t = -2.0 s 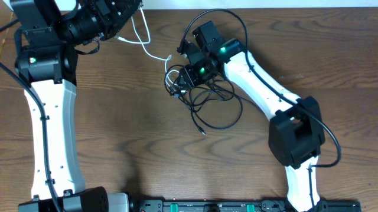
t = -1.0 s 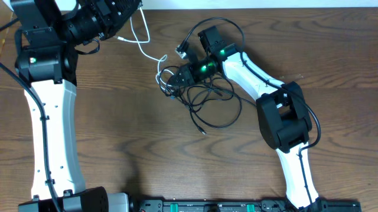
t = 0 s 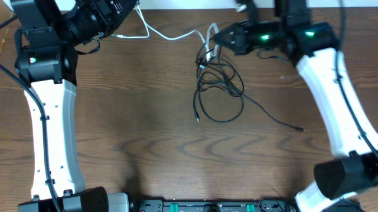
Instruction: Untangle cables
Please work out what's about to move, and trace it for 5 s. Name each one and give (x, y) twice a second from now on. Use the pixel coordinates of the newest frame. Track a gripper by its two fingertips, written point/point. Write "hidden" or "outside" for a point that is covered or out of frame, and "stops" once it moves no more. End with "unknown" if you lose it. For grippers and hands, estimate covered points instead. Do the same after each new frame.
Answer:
white cable: (176, 35) (192, 38) (199, 42) (180, 49) (175, 68) (175, 87) (174, 93) stops
black cable bundle: (223, 88) (230, 90) (234, 91) (230, 89) stops
robot's left gripper: outside outside (133, 1)/(134, 0) (133, 1)/(134, 0) outside outside (148, 39)/(153, 37) (158, 59)/(166, 59) (172, 70)/(181, 71) (174, 74)/(183, 76) (179, 80)/(187, 81)
robot's right gripper: (215, 38)/(215, 38) (279, 22)/(279, 22) (281, 48)/(281, 48) (281, 54)/(285, 54) (273, 54)/(287, 53) (231, 58)/(246, 55) (231, 58)/(249, 56) (234, 61)/(253, 60) stops

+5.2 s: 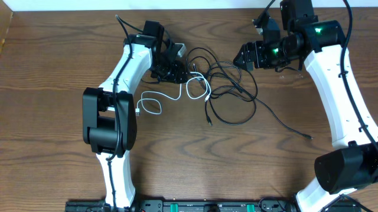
white cable: (177, 94) (175, 93) (159, 63) (139, 49) (112, 53) (126, 49) (150, 38) (139, 49) (74, 62) (25, 88) (12, 104)
black cable bundle: (228, 88) (228, 88) (221, 87) (217, 87) (202, 89) (183, 97) (169, 102) (165, 104) stops
robot's left gripper: (179, 79)/(187, 81) (181, 82)/(182, 82) (148, 40)/(149, 40) (111, 9)/(112, 9) outside (124, 10)/(126, 11) outside outside (25, 11)/(26, 10) outside outside
robot's right gripper: (235, 62)/(255, 61) (235, 63)/(255, 62) (236, 63)/(256, 62) (236, 64)/(256, 62) (237, 66)/(257, 63) (237, 66)/(257, 63) (238, 65)/(257, 63) (239, 66)/(260, 63) (239, 66)/(260, 64) (239, 68)/(260, 65) (240, 69)/(261, 67)

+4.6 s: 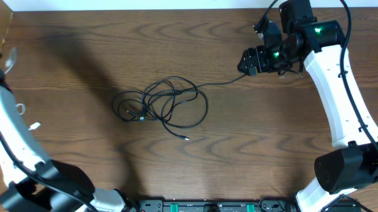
white cable: (15, 94) (11, 106) (7, 118) (8, 119) (13, 113) stops
black cable bundle: (165, 104) (165, 104) (165, 104) (165, 104) (165, 104) (165, 104) (165, 104) (167, 104) (172, 104) (180, 103) (192, 101)
robot's left gripper: outside outside outside outside outside outside (38, 79)/(49, 63) (97, 97)/(111, 86) (122, 106)/(134, 99) (132, 110)/(144, 105) (148, 116)/(159, 114)

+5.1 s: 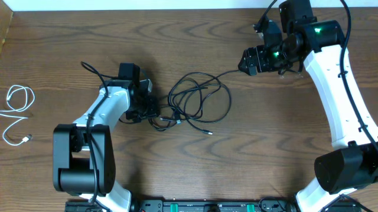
black cable bundle: (193, 101) (203, 92) (193, 71) (201, 57) (195, 58) (194, 59) (190, 61) (194, 71) (204, 70) (202, 70) (200, 61)
robot's left gripper: (149, 116)/(159, 114) (165, 102)/(166, 102) (166, 48)/(167, 47) (182, 33)/(183, 33) (182, 32)/(182, 31) (178, 30)/(179, 30) (174, 33)/(175, 33) (151, 59)/(152, 59) (147, 76)/(148, 76) (147, 82)/(148, 82) (173, 28)/(174, 28)
robot's right gripper: (240, 68)/(261, 64) (236, 69)/(258, 65) (235, 66)/(256, 61) (218, 66)/(234, 64) (212, 77)/(212, 77) (208, 73)/(221, 76) (208, 83)/(208, 83) (241, 65)/(241, 65) (313, 20)/(313, 20) (343, 21)/(343, 21) (299, 30)/(299, 30)

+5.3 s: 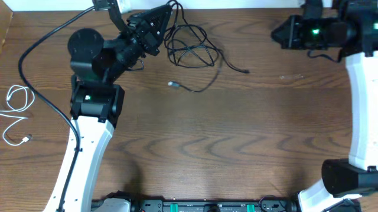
black cable bundle: (191, 49) (193, 52) (194, 53) (191, 52) (198, 46) (193, 74) (190, 75) (188, 55) (181, 62) (178, 65) (176, 67)
robot's left gripper: (168, 6)/(169, 6) (168, 6)/(169, 6) (170, 8)/(170, 8) (175, 13)/(176, 12) (179, 17)/(179, 16) (164, 58)/(165, 57) (156, 50)/(157, 49) outside outside outside outside
robot's right gripper: (270, 35)/(270, 35) (226, 40)/(237, 39) (203, 44)/(215, 41) (199, 41)/(209, 37) (213, 31)/(213, 31) (264, 6)/(264, 6) (277, 14)/(277, 14) (252, 27)/(252, 27) (228, 34)/(228, 34) (180, 49)/(190, 42) (156, 60)/(169, 49)

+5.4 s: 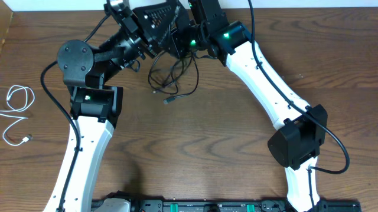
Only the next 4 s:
black cable bundle: (174, 68) (182, 71) (191, 74) (192, 80) (192, 73) (195, 67) (194, 65) (198, 66) (207, 60)
robot's left gripper: (178, 4)/(177, 4) (176, 38)/(176, 37) (150, 61)/(151, 61) (162, 53)/(163, 52) (179, 3)/(180, 4) outside outside outside (195, 24)/(195, 24)
robot's right gripper: (157, 44)/(162, 41) (215, 9)/(215, 9) outside (294, 3)/(294, 3) (261, 19)/(261, 19) (232, 28)/(232, 28) (192, 44)/(201, 35) (176, 45)/(178, 42) (207, 7)/(207, 7)

